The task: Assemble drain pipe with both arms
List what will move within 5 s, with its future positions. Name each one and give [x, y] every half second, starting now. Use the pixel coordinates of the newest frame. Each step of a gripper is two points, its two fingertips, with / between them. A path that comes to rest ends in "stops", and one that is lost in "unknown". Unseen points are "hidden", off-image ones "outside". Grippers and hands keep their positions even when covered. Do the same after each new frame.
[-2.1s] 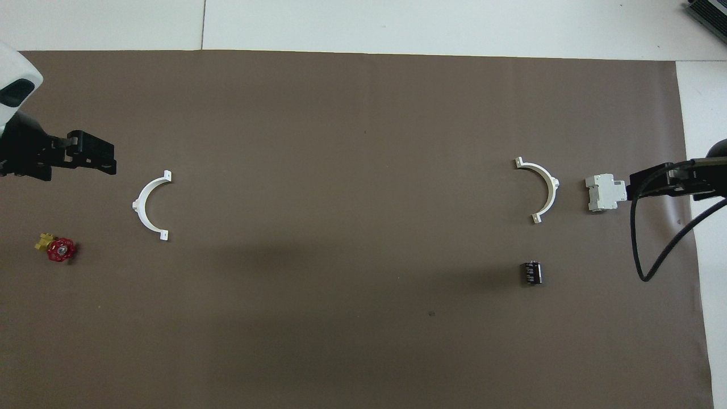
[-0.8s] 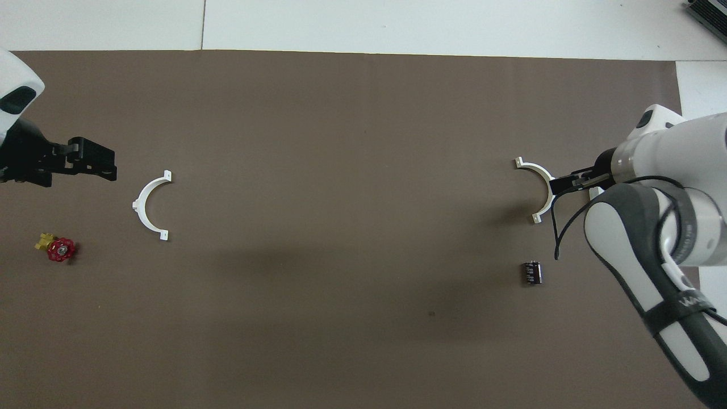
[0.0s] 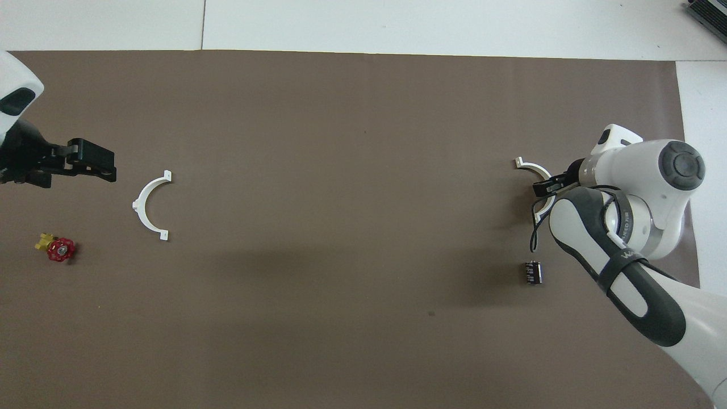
white half-ring pipe clamp: [538, 190] [536, 188] [482, 181] [412, 187] [370, 201] [367, 204] stops
robot's left gripper: [106, 172]/[43, 178] [107, 174]/[44, 180] [107, 177]/[44, 183] [108, 179]/[46, 186] [111, 181]/[50, 187] [112, 180]/[51, 186] [124, 175]/[67, 181] [128, 171]/[79, 180] [149, 170]/[106, 179] [144, 189]/[104, 200] [149, 191]/[109, 202]
robot's right gripper: [566, 174]/[537, 185] [554, 175]/[547, 178] [503, 167]/[495, 169] [422, 178]/[413, 179] [387, 195]/[378, 196] [384, 197]/[376, 198] [391, 195]/[365, 199] [477, 164]/[432, 162] [575, 191]/[527, 181] [641, 209]/[593, 202] [692, 204]/[638, 202]

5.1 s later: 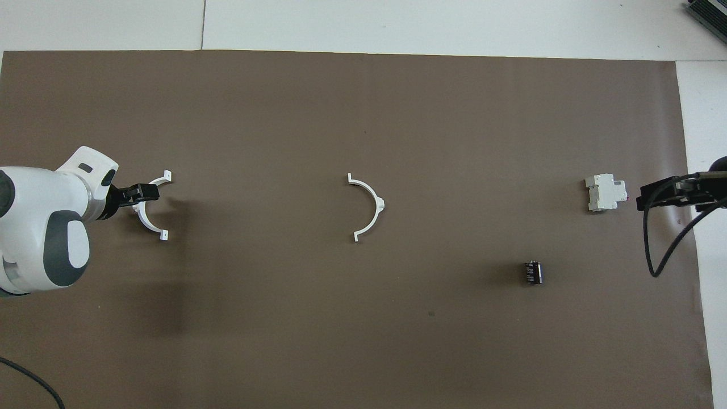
white half-ring pipe clamp: [151, 206] [151, 206] [161, 195] [214, 196] [270, 197] [325, 199] [335, 205] [338, 211] stops
robot's left gripper: [150, 191]/[111, 203] [148, 196]/[121, 204] [146, 195]/[137, 198] [200, 170]/[191, 172] [281, 189]/[273, 192] [316, 200]/[308, 203] [322, 206]/[314, 209] [326, 212]/[318, 214] stops
robot's right gripper: [699, 204]/[644, 203] [701, 194]/[636, 195] [726, 200]/[662, 198] stops

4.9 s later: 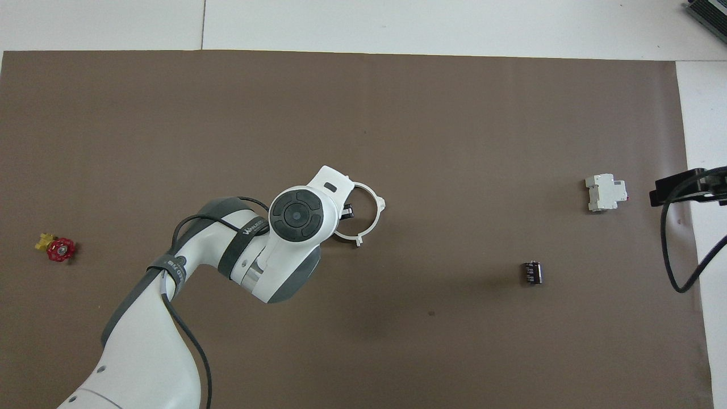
robot's left gripper: [328, 213]/[320, 215] [339, 213]/[307, 221] [321, 206]/[282, 217] [222, 193]/[174, 198] [120, 195]/[70, 194] [116, 182]/[64, 181] [105, 183]/[48, 181] [101, 183]/[43, 181] [96, 181]/[36, 180] [85, 170]/[23, 168] [86, 165]/[24, 163]

